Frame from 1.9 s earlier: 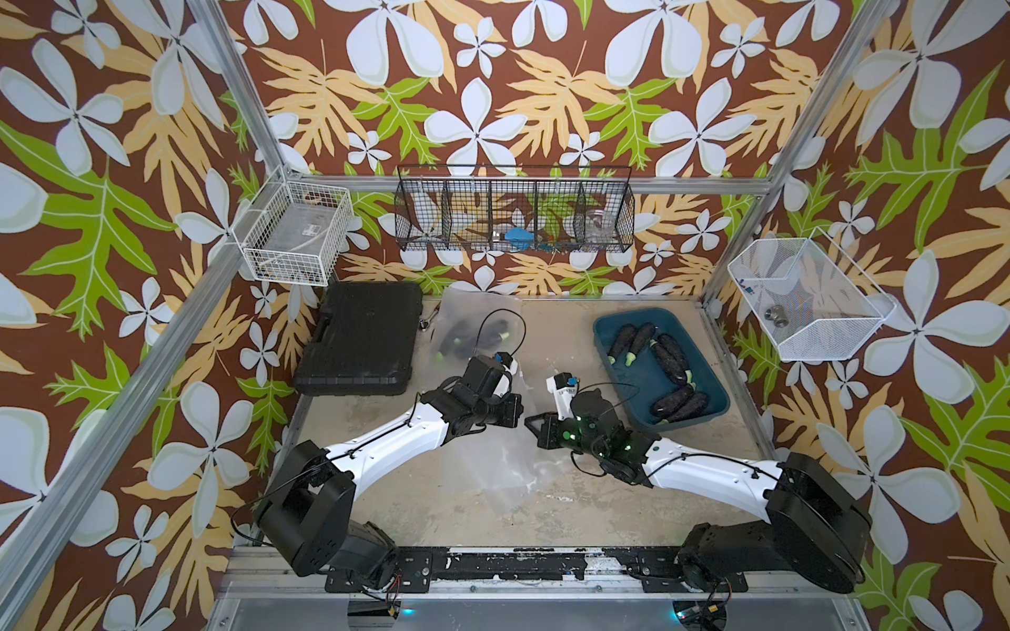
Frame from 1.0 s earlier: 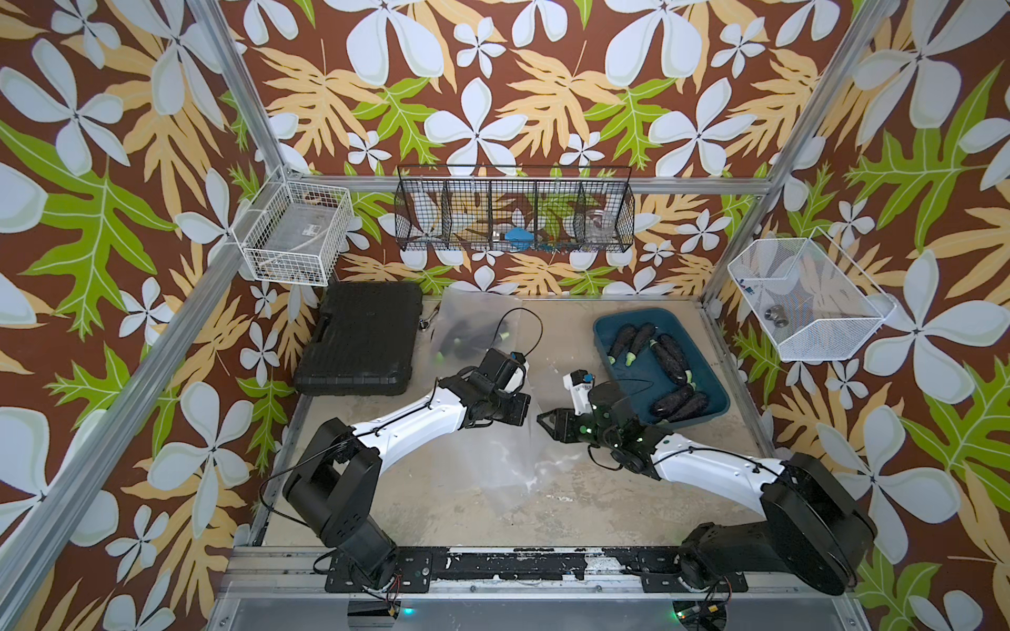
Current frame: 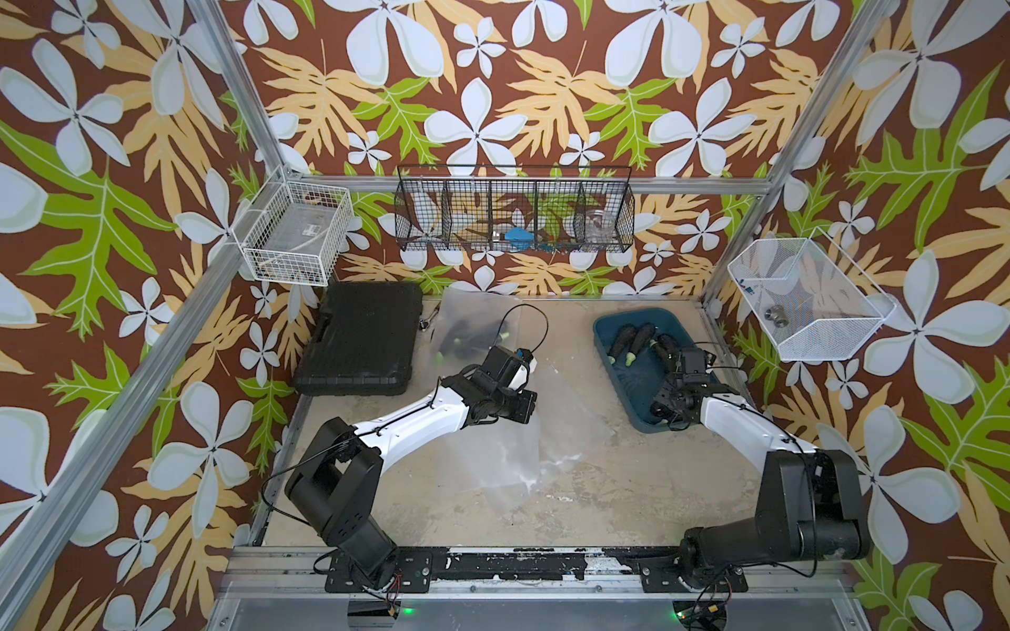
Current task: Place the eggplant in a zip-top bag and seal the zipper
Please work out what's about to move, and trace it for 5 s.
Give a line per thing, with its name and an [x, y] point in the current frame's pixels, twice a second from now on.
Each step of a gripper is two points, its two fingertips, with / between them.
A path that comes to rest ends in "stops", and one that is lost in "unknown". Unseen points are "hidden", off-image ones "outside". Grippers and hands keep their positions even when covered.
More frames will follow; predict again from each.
dark purple eggplant: [672, 401] [669, 399] [669, 395] [605, 377] [577, 420] [563, 448] [564, 443] [565, 435] [564, 420] stops
robot's left gripper: [533, 408]/[534, 408] [534, 408]/[535, 408] [537, 406]/[538, 406] [541, 404]/[541, 404] [538, 402]/[538, 402] [536, 399]/[537, 399] [539, 403]/[539, 403] [547, 406]/[547, 406] stops
robot's right gripper: [668, 392]/[691, 404] [659, 396]/[676, 406] [659, 392]/[673, 400] [599, 379]/[613, 381] [570, 431]/[581, 431] [560, 456]/[571, 456] [559, 448]/[572, 448] [559, 444]/[572, 443] [553, 427]/[569, 426] [566, 427]/[584, 424] [560, 446]/[574, 444]

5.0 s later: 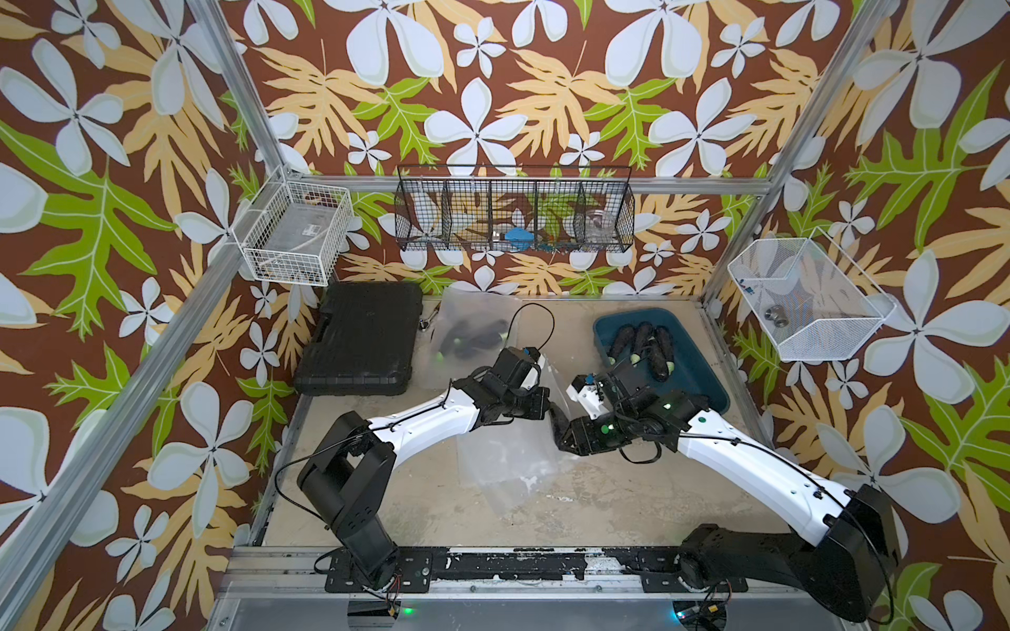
dark purple eggplant: [559, 424] [546, 409] stops
dark purple eggplant: [658, 358] [658, 358] [658, 358] [658, 358] [658, 358] [658, 358] [656, 357] [640, 355] [598, 380] [568, 426] [570, 428]
robot's right gripper: [560, 446]/[574, 444] [549, 426]/[559, 426] [550, 403]/[572, 401] [628, 354]/[652, 363] [648, 365]/[672, 372] [649, 369]/[669, 373] [656, 368]/[668, 370] [636, 370]/[649, 373] [600, 400]/[611, 401] [576, 446]/[586, 445] [576, 446]/[588, 445]

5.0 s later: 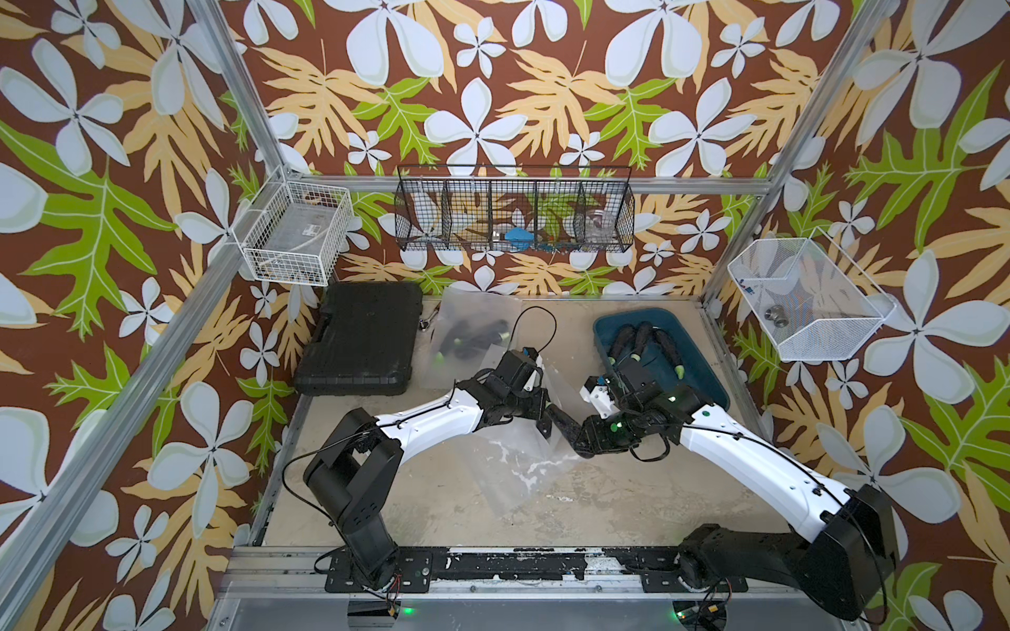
dark purple eggplant: [570, 428] [578, 425] [570, 414] [558, 407] [553, 407] stops
robot's left gripper: [544, 405]/[544, 405] [554, 409]/[554, 409] [564, 420]/[564, 420] [551, 405]/[551, 405] [551, 404]/[551, 404] [548, 406]/[548, 406] stops
robot's right gripper: [576, 446]/[588, 445] [587, 443]/[600, 443] [574, 429]/[587, 429] [565, 416]/[583, 416] [559, 419]/[568, 419] [555, 393]/[575, 394] [633, 356]/[654, 364] [656, 361]/[679, 362] [666, 357]/[688, 357] [672, 358]/[682, 359] [662, 358]/[671, 358]

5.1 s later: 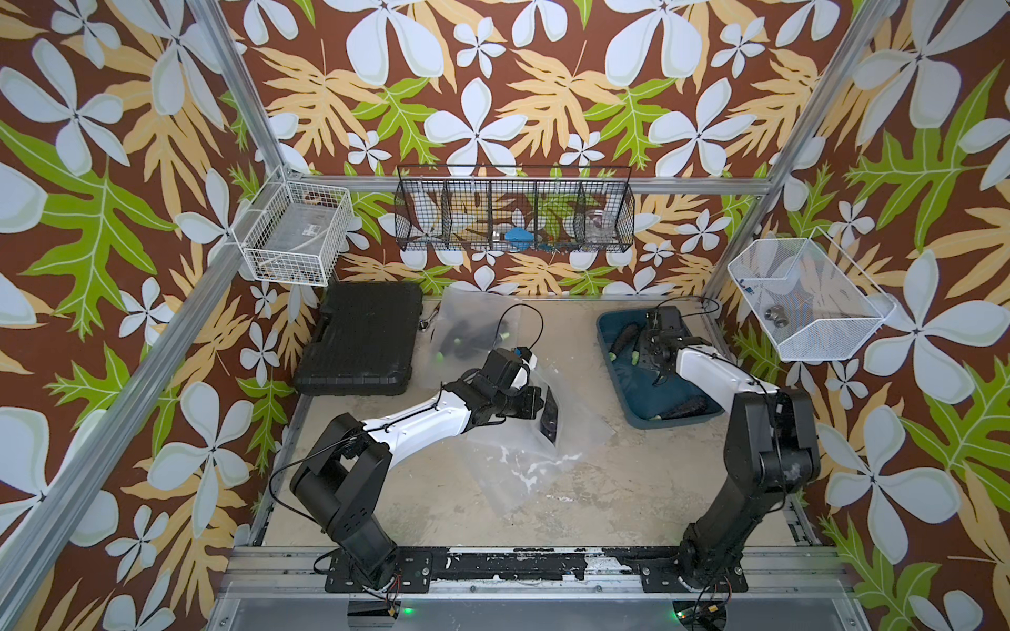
dark purple eggplant: [658, 350] [628, 363] [578, 394] [579, 409] [581, 424] [571, 410] [558, 399] stops
robot's left gripper: [542, 404]/[542, 404] [543, 400]/[543, 400] [545, 394]/[545, 394] [545, 392]/[545, 392] [558, 400]/[559, 400] [566, 409]/[566, 409] [551, 401]/[551, 401] [546, 397]/[546, 397] [544, 392]/[545, 392] [507, 359]/[517, 359] [498, 344]/[515, 361]
robot's right gripper: [657, 357]/[666, 358] [620, 372]/[629, 373] [582, 407]/[588, 407] [576, 436]/[581, 437] [586, 434]/[593, 436] [571, 418]/[579, 420] [558, 405]/[573, 409] [568, 394]/[580, 394] [570, 388]/[571, 388] [567, 394]/[568, 394] [569, 397]/[570, 397]

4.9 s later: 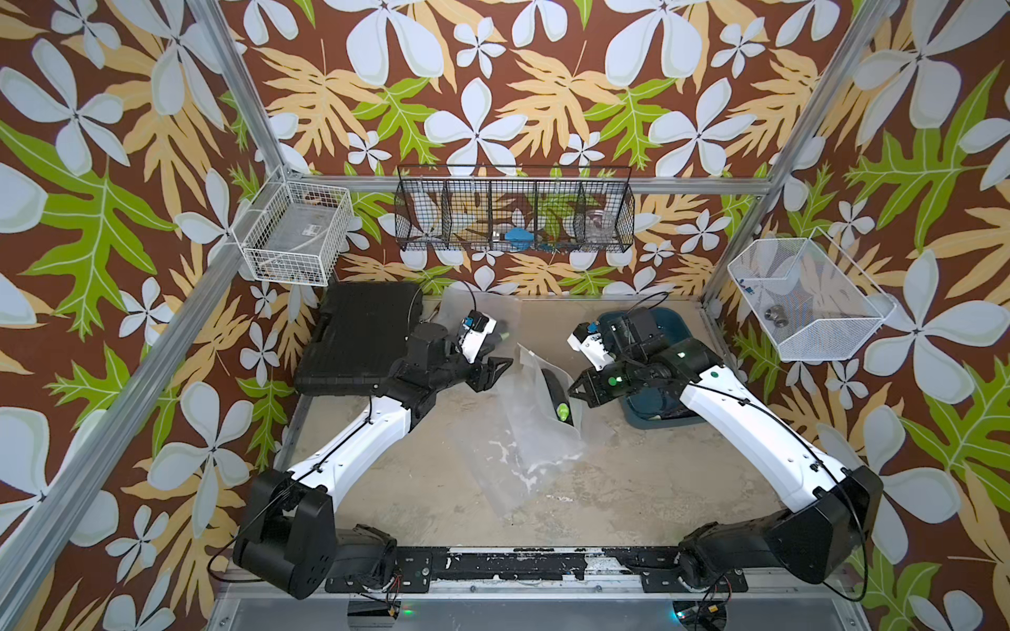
translucent zip-top bag: [532, 410] [528, 416] [526, 418] [528, 413] [534, 397] [535, 385] [535, 391] [535, 392] [534, 392] [528, 390] [520, 386]
dark purple eggplant: [554, 402] [552, 409] [549, 413] [546, 410] [538, 397] [533, 385] [533, 391] [533, 392] [532, 393] [528, 393] [518, 389]
dark purple eggplant: [551, 394] [548, 403] [546, 406] [542, 404] [537, 392] [537, 381] [538, 387] [538, 388] [537, 388] [533, 388] [524, 386]
dark purple eggplant: [557, 396] [549, 398] [544, 400] [541, 398] [533, 384] [528, 370] [527, 378] [526, 379] [524, 380] [519, 379] [510, 375]
robot's left gripper: [495, 347]/[511, 360] [513, 351]/[523, 371] [514, 349]/[523, 370] [517, 358]/[518, 361] [513, 336]/[513, 336] [514, 349]/[514, 349] [514, 351]/[515, 351] [514, 351]/[514, 351] [514, 350]/[515, 350] [511, 344]/[511, 344] [505, 337]/[505, 337]
robot's right gripper: [569, 393]/[569, 393] [564, 400]/[564, 400] [559, 404]/[559, 404] [559, 403]/[559, 403] [582, 359]/[595, 357] [548, 342]/[558, 331] [519, 344]/[523, 332] [520, 348]/[524, 339] [520, 345]/[521, 343] [532, 348]/[533, 346] [559, 350]/[560, 349]

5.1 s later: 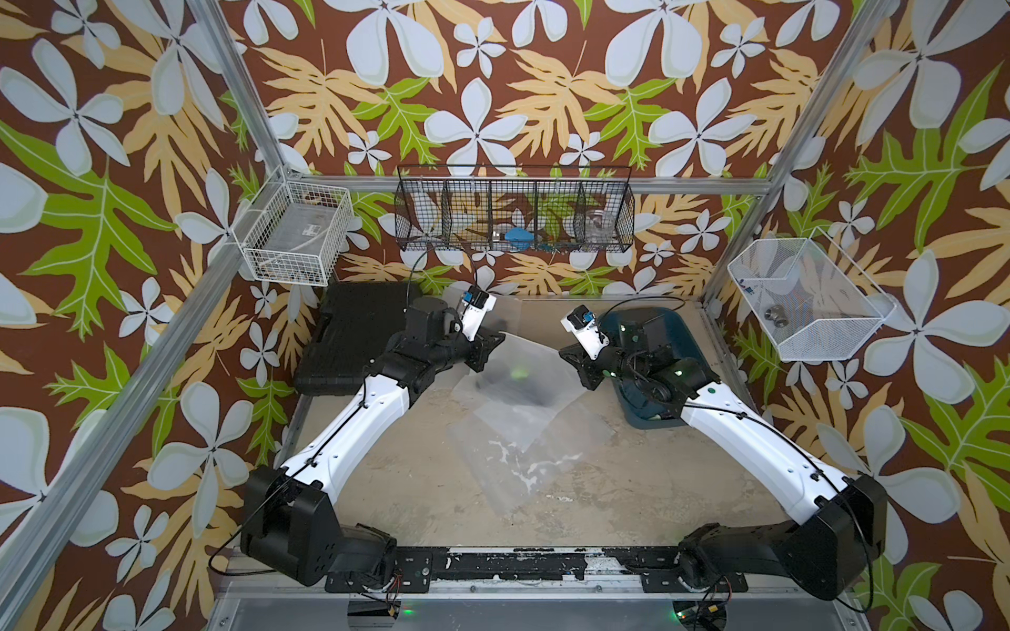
translucent zip-top bag: [518, 385] [510, 384] [507, 381] [511, 376] [527, 367] [545, 352] [561, 343] [554, 332] [552, 338] stops
dark purple eggplant: [516, 388] [508, 386] [504, 383] [505, 379] [518, 374] [541, 367] [555, 365] [547, 360] stops
dark purple eggplant: [522, 385] [514, 383] [511, 380] [512, 376] [526, 372] [550, 362] [567, 358] [559, 358] stops
dark purple eggplant: [508, 374] [500, 373] [496, 370] [497, 367] [507, 363] [530, 355] [543, 357] [530, 357] stops
robot's left gripper: [503, 336]/[503, 336] [495, 333]/[495, 333] [494, 328]/[494, 329] [497, 322]/[498, 322] [503, 314]/[503, 314] [510, 303]/[510, 303] [516, 307]/[516, 307] [515, 277]/[515, 277] [494, 278]/[510, 279] [482, 296]/[500, 295] [441, 357]/[461, 352]
robot's right gripper: [562, 354]/[563, 353] [577, 372]/[579, 371] [586, 383]/[588, 381] [585, 376]/[599, 369] [580, 361]/[590, 356] [594, 336]/[594, 336] [597, 315]/[597, 315] [583, 295]/[583, 295] [570, 290]/[583, 286] [573, 296]/[587, 292] [515, 415]/[527, 406]

